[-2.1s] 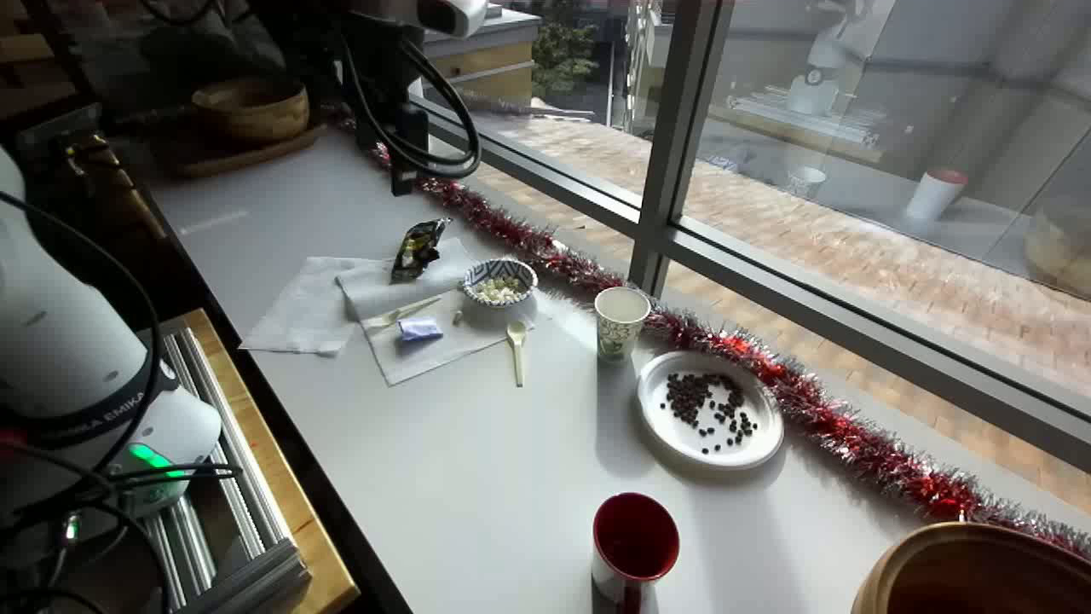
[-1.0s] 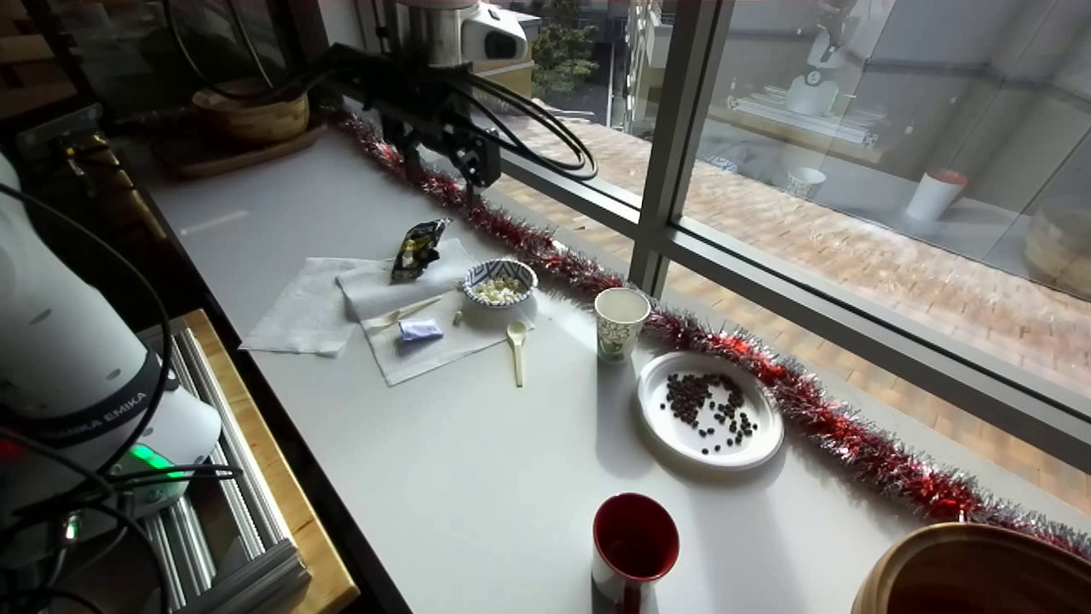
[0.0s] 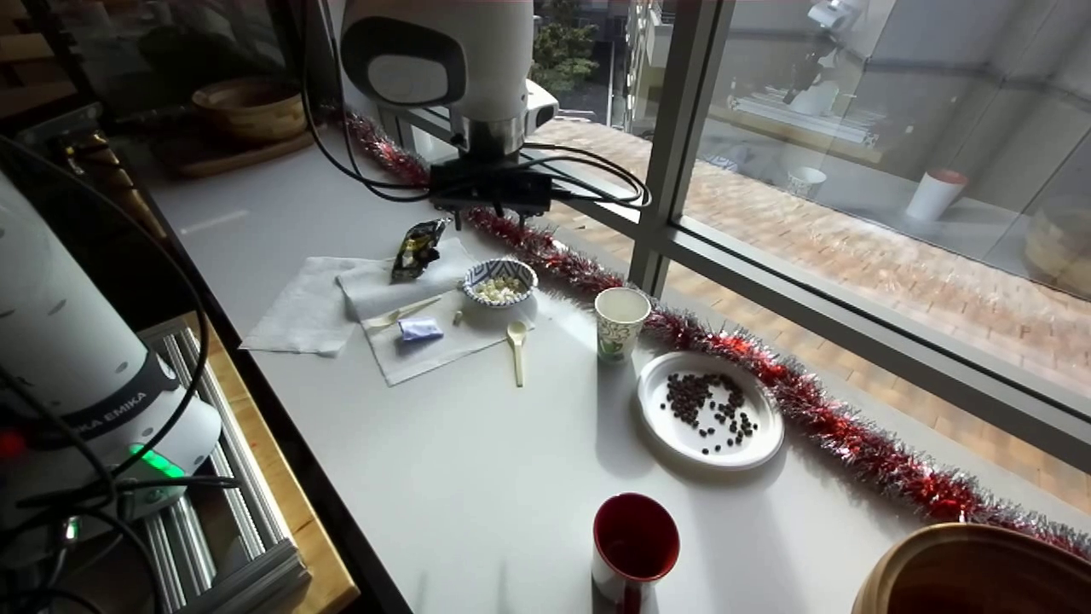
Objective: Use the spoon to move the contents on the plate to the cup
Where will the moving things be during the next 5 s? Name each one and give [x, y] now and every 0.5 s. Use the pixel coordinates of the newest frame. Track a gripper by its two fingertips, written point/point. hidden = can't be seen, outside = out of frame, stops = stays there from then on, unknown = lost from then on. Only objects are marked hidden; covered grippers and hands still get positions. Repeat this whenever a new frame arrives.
gripper: [519, 231]/[463, 228] [524, 242]/[467, 241] [525, 285]/[470, 285] [531, 316]/[478, 317] [537, 332]/[485, 334] [532, 334]/[483, 336] [531, 343]/[493, 345] [520, 350]/[508, 350] stops

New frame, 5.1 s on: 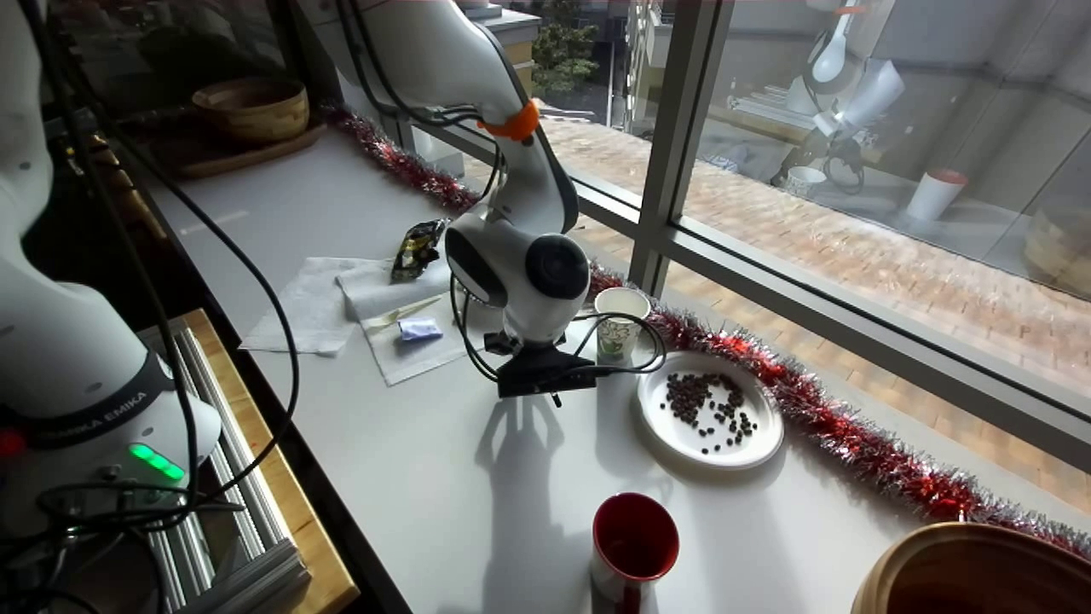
cream plastic spoon: hidden hidden [508, 370] [541, 379] [583, 377] [638, 383] [658, 391] [658, 398] [658, 404] [663, 403] [669, 400]
gripper: [521, 355]/[514, 356] [519, 340]/[512, 340] [511, 383]/[502, 381] [556, 389]/[547, 385] [566, 390]/[558, 386] [642, 380]/[634, 376] [673, 408]/[665, 404] [665, 402]/[657, 397] [651, 412]/[645, 407] [654, 416]/[648, 410] [663, 409]/[657, 403]

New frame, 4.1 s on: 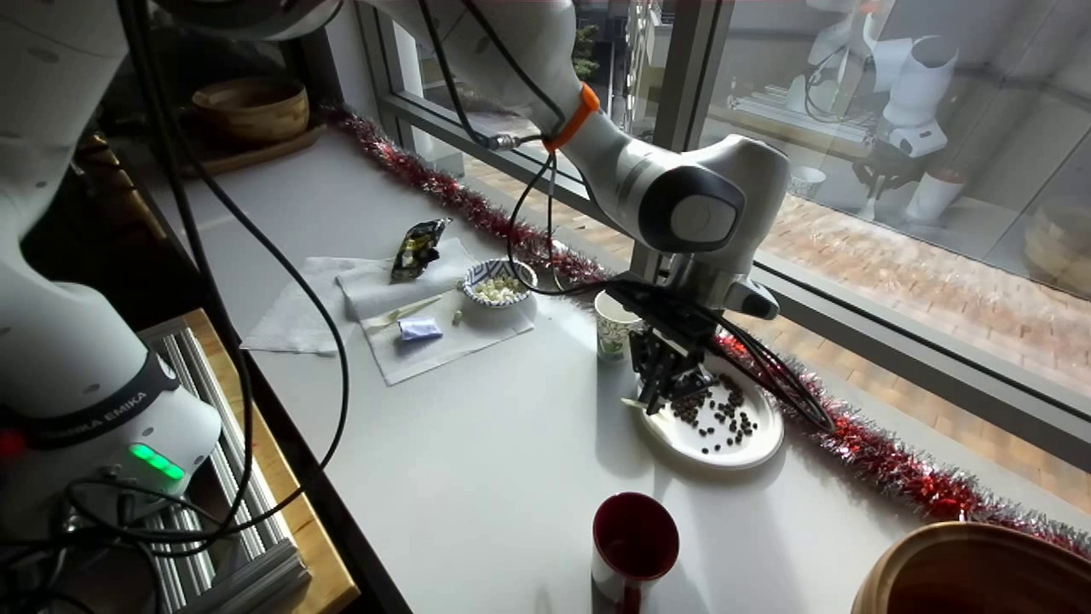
cream plastic spoon: [658, 406] [664, 402] [671, 399] [678, 395] [686, 390] [693, 386] [697, 384] [700, 382] [706, 384] [709, 384] hidden
gripper: [651, 414]/[645, 409] [655, 414]/[649, 409] [664, 408]/[658, 403] [672, 404]/[666, 398] [684, 399]/[677, 393] [690, 396]/[684, 390] [694, 393]/[688, 388] [699, 391]/[693, 385] [707, 390]/[701, 384] [716, 395]/[711, 389] [715, 396]/[709, 390]

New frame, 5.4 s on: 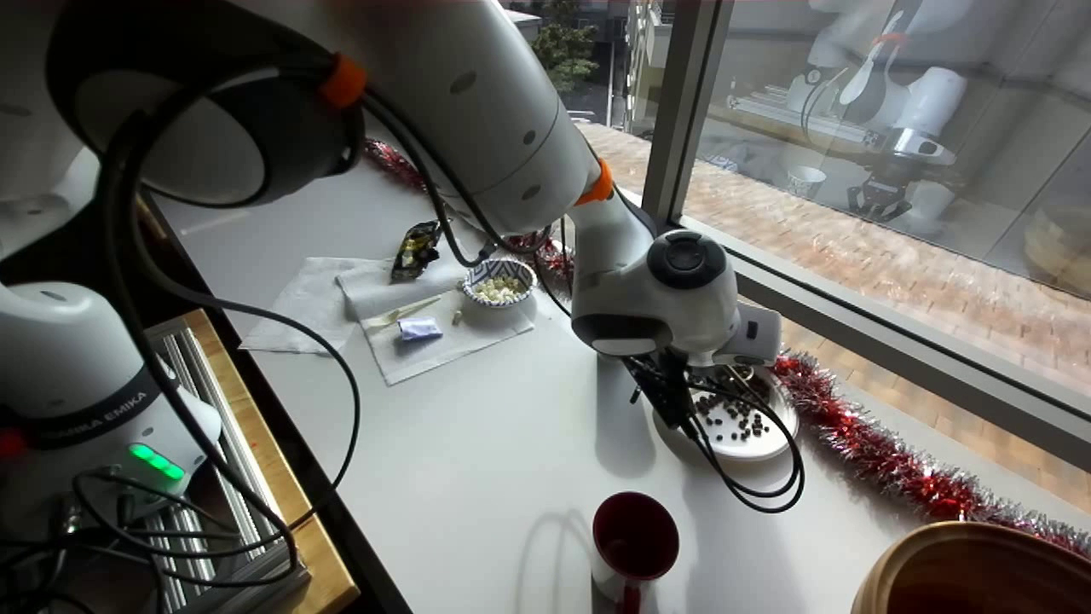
cream plastic spoon: [718, 380] [714, 385] [697, 398] [673, 428] [652, 459] [634, 477] [627, 484] [617, 520] [610, 547] [616, 544] [610, 521]
small portion of brown beans: hidden hidden [719, 392] [709, 423] [694, 456] [678, 476] [672, 483] [663, 520] [657, 547] [656, 544] [653, 518]
gripper: [713, 389]/[708, 383] [718, 394]/[713, 387] [710, 401]/[704, 394] [674, 432]/[669, 424] [648, 466]/[644, 456] [627, 489]/[623, 479] [624, 491]/[619, 480] [613, 528]/[609, 517] [605, 556]/[601, 545] [606, 555]/[601, 545] [603, 524]/[597, 518]

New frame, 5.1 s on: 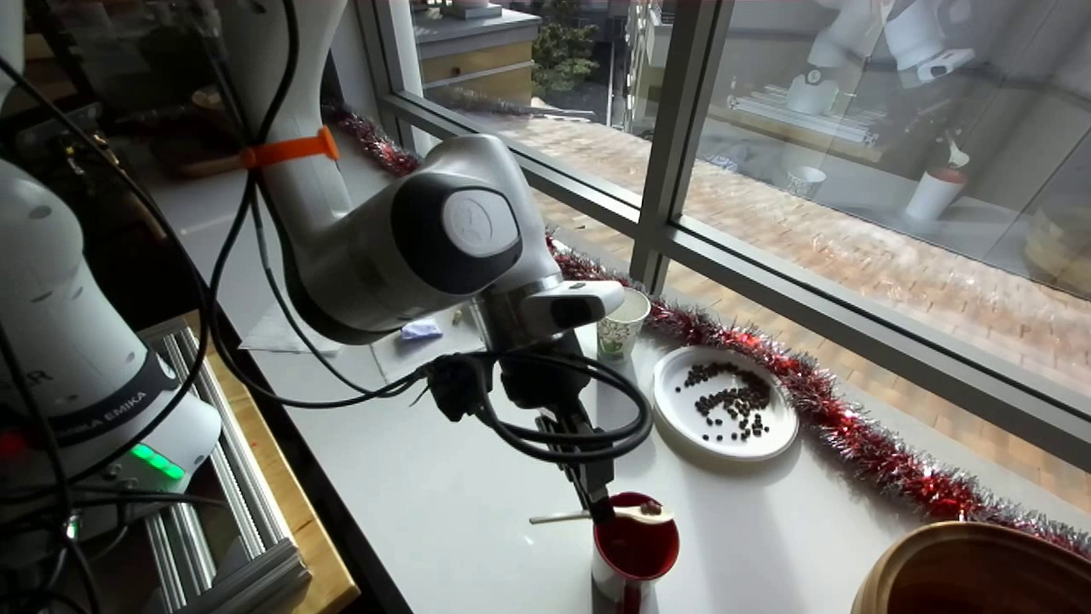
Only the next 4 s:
cream plastic spoon: [607, 513] [594, 510] [579, 466] [558, 435] [530, 426] [525, 407] stops
gripper: [604, 516]/[598, 511] [591, 509]/[586, 506] [578, 452]/[573, 449] [555, 439]/[549, 435] [529, 428]/[523, 424] [523, 399]/[516, 395] [525, 396]/[518, 392] [528, 414]/[508, 401] [468, 452]/[434, 408]

